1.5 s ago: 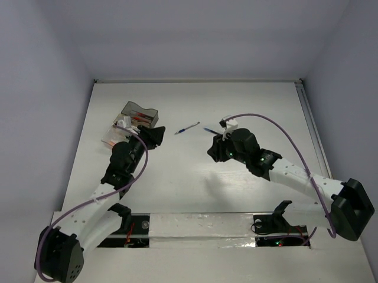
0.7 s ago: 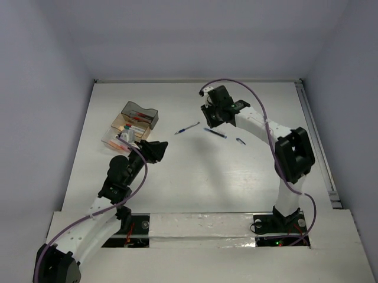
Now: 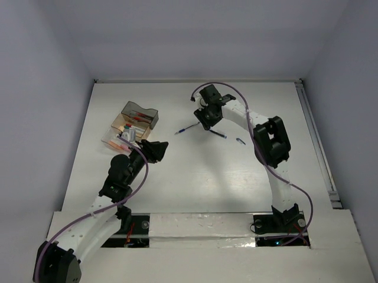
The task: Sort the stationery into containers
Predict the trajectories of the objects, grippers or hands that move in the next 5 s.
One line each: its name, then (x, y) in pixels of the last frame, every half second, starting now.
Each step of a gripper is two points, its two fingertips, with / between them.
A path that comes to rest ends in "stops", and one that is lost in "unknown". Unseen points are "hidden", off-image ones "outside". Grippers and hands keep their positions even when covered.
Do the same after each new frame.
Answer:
dark blue pen: (215, 133) (214, 137) (213, 142) (202, 133) (187, 135) (179, 142) (176, 144) stops
robot's left gripper: (160, 141)/(166, 142) (160, 142)/(167, 142) (160, 142)/(167, 142) (172, 144)/(177, 145) (180, 151)/(185, 153) (179, 147)/(184, 150) (181, 148)/(182, 148) stops
robot's right gripper: (205, 129)/(211, 125) (207, 133)/(209, 131) (207, 136)/(207, 135) (200, 124)/(200, 124) (185, 126)/(185, 126) (177, 132)/(177, 132) (174, 135)/(175, 135) (186, 134)/(192, 132) (210, 137)/(219, 137) (215, 132)/(225, 131) (214, 129)/(223, 125)

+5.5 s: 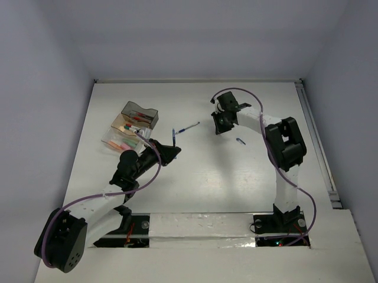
dark blue pen: (174, 143) (174, 143) (174, 143) (173, 143) (172, 143) (172, 143) (172, 143) (172, 143) (173, 144) (177, 147) (180, 148)
transparent pen cap: (217, 135) (207, 149) hidden hidden hidden hidden (207, 149) (207, 149) (207, 149) (200, 132) (186, 128)
robot's left gripper: (179, 147)/(180, 148) (179, 147)/(180, 148) (179, 147)/(180, 148) (178, 147)/(179, 147) (178, 147)/(179, 147) (177, 147)/(179, 147) (177, 147)/(178, 147) (177, 147)/(178, 147) (177, 147)/(178, 147) (182, 151)/(183, 151) (185, 153)/(186, 153)
robot's right gripper: (217, 134)/(218, 134) (208, 147)/(213, 146) (197, 151)/(208, 146) (192, 164)/(202, 160) (196, 159)/(206, 155) (198, 153)/(212, 149) (198, 147)/(206, 145) (201, 145)/(207, 143) (206, 143)/(207, 143) (201, 125)/(202, 125) (184, 118)/(185, 118)

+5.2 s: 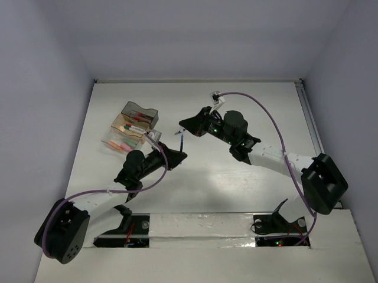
dark blue pen: (181, 149) (181, 148) (181, 148) (181, 148) (180, 147) (181, 149) (182, 150) (183, 152) (183, 157) (184, 158) (180, 143)
transparent pen cap: (181, 126) (180, 126) (180, 126) (181, 126) (180, 126) (181, 129) (183, 132) (184, 136) (184, 140) (184, 143) (177, 128)
robot's left gripper: (185, 153)/(186, 154) (185, 152)/(186, 153) (185, 153)/(186, 153) (185, 152)/(186, 152) (184, 151)/(185, 152) (184, 152)/(184, 152) (185, 154)/(186, 154) (188, 156)/(189, 157) (187, 162)/(188, 162) (186, 164)/(187, 165) (184, 138)/(185, 138)
robot's right gripper: (180, 121)/(181, 120) (180, 120)/(181, 120) (179, 121)/(180, 121) (180, 120)/(181, 120) (180, 121)/(181, 120) (178, 128)/(179, 127) (181, 131)/(182, 131) (183, 134)/(184, 134) (183, 141)/(184, 140) (182, 144)/(183, 144) (184, 147)/(194, 144)

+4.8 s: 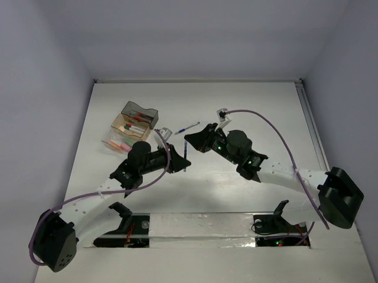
dark blue pen: (185, 156) (172, 123) hidden hidden hidden (142, 116) stops
transparent pen cap: (185, 141) (165, 108) hidden hidden hidden hidden hidden (133, 113) stops
robot's left gripper: (189, 160)/(190, 160) (178, 126)/(179, 126) (143, 112)/(144, 111) (143, 107)/(144, 106) (143, 111)/(144, 110) (141, 113)/(144, 108) (148, 94)/(153, 89) (155, 132)/(164, 130) (151, 144)/(161, 144) stops
robot's right gripper: (184, 139)/(186, 139) (206, 134)/(216, 131) (207, 155)/(220, 153) (205, 162)/(216, 159) (205, 163)/(217, 158) (205, 163)/(217, 159) (210, 154)/(220, 152) (206, 143)/(216, 138) (190, 130)/(199, 119) (186, 130)/(192, 118) (183, 135)/(186, 127)

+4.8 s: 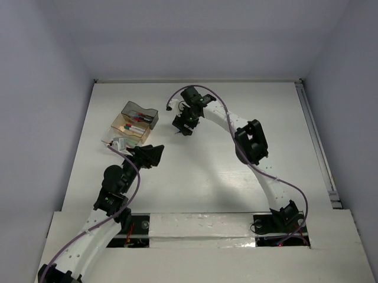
clear pen with blue grip: (187, 128) (188, 134) (187, 136) (184, 133) (181, 135) (180, 140) (178, 144) (185, 152) stops
robot's left gripper: (152, 145)/(162, 145) (151, 145)/(162, 145) (156, 146)/(165, 146) (170, 150)/(177, 151) (179, 149)/(184, 150) (181, 146)/(184, 147) (182, 148)/(183, 148) (188, 157)/(189, 158) stops
robot's right gripper: (184, 135)/(189, 124) (182, 133)/(182, 133) (183, 137)/(183, 137) (184, 127)/(184, 127) (180, 128)/(180, 128) (177, 135)/(177, 135) (178, 137)/(182, 135) (222, 128)/(230, 128) (239, 142)/(251, 140) (237, 142)/(247, 140) (239, 140)/(239, 140)

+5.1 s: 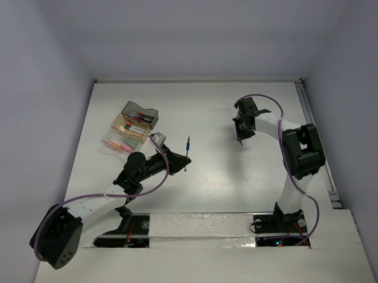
pen cap with blue clip: (240, 141) (205, 131) (188, 128) (187, 129) (186, 130) (185, 131) (185, 129) (185, 131) (185, 134) (185, 138) (187, 139)
robot's right gripper: (239, 140)/(239, 140) (204, 125)/(204, 125) (188, 124)/(188, 124) (189, 125)/(189, 125) (187, 127)/(187, 127) (186, 129)/(186, 129) (186, 126)/(186, 126) (184, 129)/(184, 129) (185, 133)/(185, 133) (185, 137)/(185, 137) (186, 139)/(186, 139)

